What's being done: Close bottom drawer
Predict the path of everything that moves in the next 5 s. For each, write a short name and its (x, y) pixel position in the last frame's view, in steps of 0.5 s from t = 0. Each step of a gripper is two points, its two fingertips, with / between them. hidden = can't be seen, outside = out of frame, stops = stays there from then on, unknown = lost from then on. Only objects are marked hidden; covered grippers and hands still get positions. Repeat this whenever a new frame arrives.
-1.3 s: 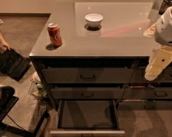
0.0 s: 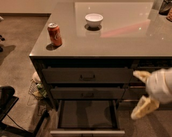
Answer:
white robot gripper with yellow fingers: (133, 117)/(134, 73) (124, 123)/(126, 103) (123, 113)/(123, 111) (122, 114)/(122, 112) (121, 120)/(121, 118) (120, 127)/(121, 125) (119, 132)/(120, 131) (116, 136)/(117, 135) (115, 136)/(116, 136) (110, 136)/(110, 136) (102, 136)/(102, 134)

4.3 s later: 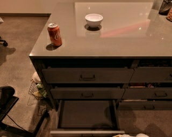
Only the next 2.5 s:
dark gray drawer with handle: (88, 120) (87, 119) (87, 117) (87, 114) (87, 109) (87, 106)
white robot gripper with yellow fingers: (112, 136)/(113, 136) (104, 136)/(105, 135) (101, 133)/(102, 131) (101, 127)/(101, 126) (100, 121)/(100, 119) (98, 113)/(98, 112)

